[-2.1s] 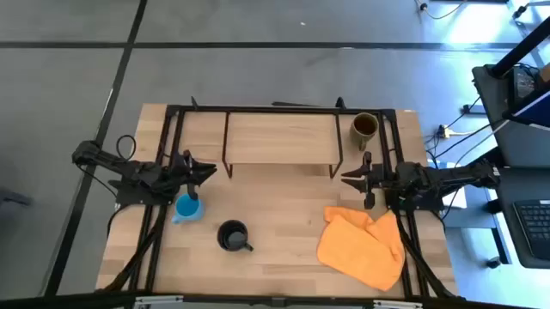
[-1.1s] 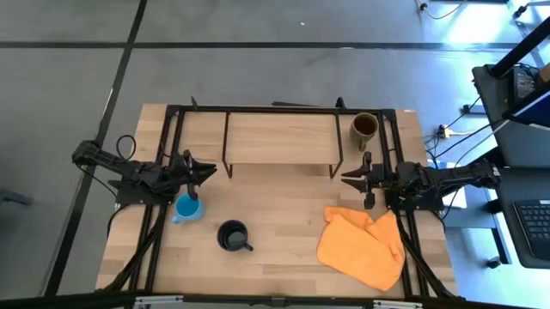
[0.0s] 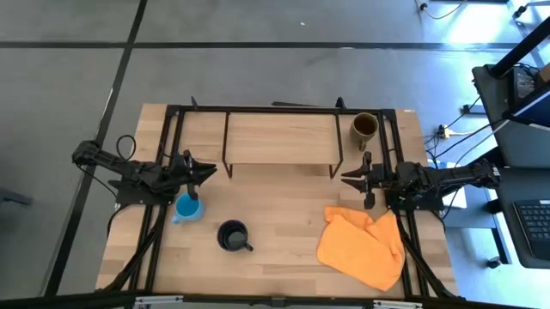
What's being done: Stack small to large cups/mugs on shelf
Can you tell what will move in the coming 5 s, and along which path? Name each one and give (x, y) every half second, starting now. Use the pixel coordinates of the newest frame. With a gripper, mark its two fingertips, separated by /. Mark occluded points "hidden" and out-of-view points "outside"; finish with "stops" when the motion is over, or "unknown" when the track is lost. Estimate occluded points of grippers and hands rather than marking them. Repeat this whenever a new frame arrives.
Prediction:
robot's left gripper: (217, 166)/(217, 169) (217, 166)/(217, 169) (207, 146)/(208, 148) (203, 149)/(203, 152) (180, 168)/(180, 171) (188, 174)/(187, 183) (188, 187)/(186, 197) (189, 190)/(188, 200) (191, 191)/(191, 200) (189, 193)/(189, 197) (188, 197)/(189, 198)

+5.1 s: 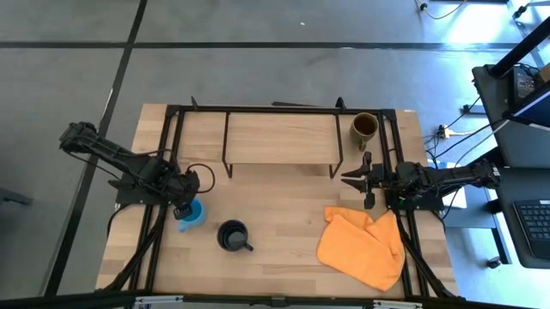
light blue mug: (192, 214) (204, 189) (237, 149) (247, 134) stops
robot's left gripper: (188, 199)/(188, 200) (190, 174)/(190, 174) (226, 132)/(226, 132) (239, 122)/(239, 122) (236, 125)/(237, 125) (236, 124)/(238, 126) (238, 121)/(241, 124) (245, 115)/(248, 118) (215, 171)/(216, 177) (202, 201)/(205, 206) (203, 219)/(209, 221)

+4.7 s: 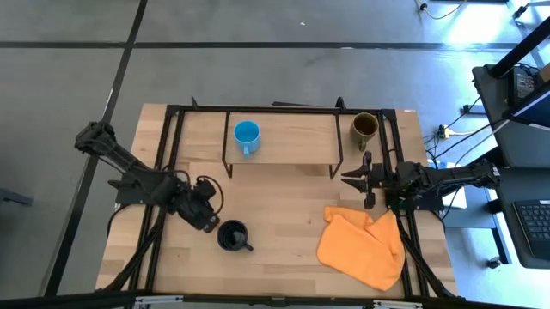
black mug: (233, 236) (233, 236) (233, 236) (234, 234) (241, 210) (256, 180) (273, 152) (278, 139) stops
robot's left gripper: (208, 208)/(213, 213) (212, 230)/(218, 232) (216, 234)/(223, 235) (221, 230)/(223, 230) (222, 209)/(223, 209) (247, 163)/(247, 164) (265, 134)/(265, 135) (273, 124)/(273, 124) (277, 119)/(277, 120) stops
robot's right gripper: (341, 180)/(341, 175) (341, 180)/(341, 175) (341, 179)/(341, 175) (341, 179)/(341, 175) (341, 179)/(341, 175) (341, 179)/(341, 175) (341, 179)/(341, 175) (341, 179)/(341, 175) (341, 179)/(341, 174) (346, 174)/(345, 170) (364, 142)/(363, 138)

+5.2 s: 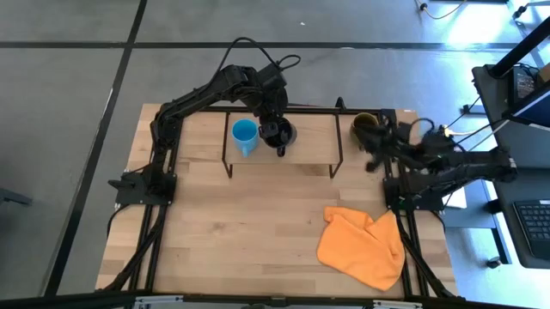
robot's right gripper: (352, 127)/(354, 123) (333, 114)/(336, 112) (314, 99)/(315, 98) (313, 95)/(314, 94) (311, 96)/(311, 96) (293, 112)/(293, 112) (289, 121)/(289, 121) (290, 126)/(290, 126) (290, 125)/(290, 125) (295, 124)/(295, 124) (302, 135)/(302, 135)

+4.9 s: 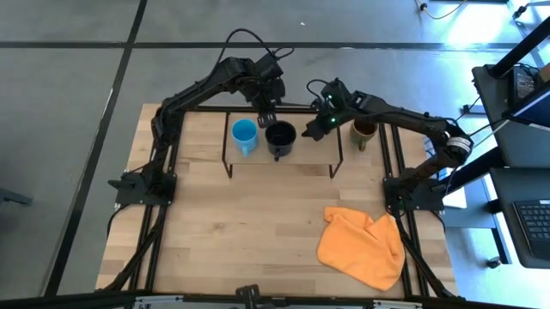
robot's left gripper: (273, 110)/(274, 113) (273, 109)/(274, 112) (273, 109)/(274, 112) (275, 108)/(275, 111) (277, 107)/(277, 110) (275, 108)/(276, 111) (273, 116)/(273, 118) (280, 112)/(281, 115) (287, 104)/(287, 107) (282, 122)/(281, 124) (279, 121)/(279, 123)
robot's right gripper: (302, 135)/(302, 135) (296, 149)/(296, 148) (291, 145)/(292, 145) (293, 139)/(293, 138) (317, 112)/(319, 110) (357, 99)/(362, 96) (361, 100)/(367, 97) (362, 100)/(367, 97) (342, 97)/(346, 94) (372, 83)/(377, 82) (369, 102)/(374, 99)

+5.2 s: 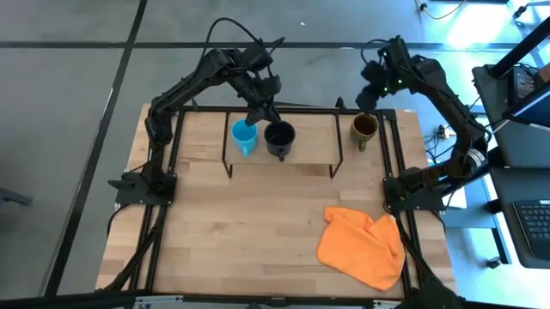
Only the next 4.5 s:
robot's left gripper: (280, 121)/(279, 123) (280, 121)/(279, 123) (284, 125)/(283, 128) (284, 131)/(283, 133) (284, 132)/(283, 135) (283, 133)/(282, 136) (282, 130)/(281, 133) (283, 127)/(282, 129) stops
robot's right gripper: (359, 95)/(363, 90) (344, 124)/(347, 122) (357, 75)/(355, 68) (335, 156)/(337, 152) (341, 141)/(345, 138) (317, 124)/(316, 123) (359, 76)/(364, 73) (367, 108)/(375, 107) (372, 133)/(379, 133) (375, 134)/(382, 137)

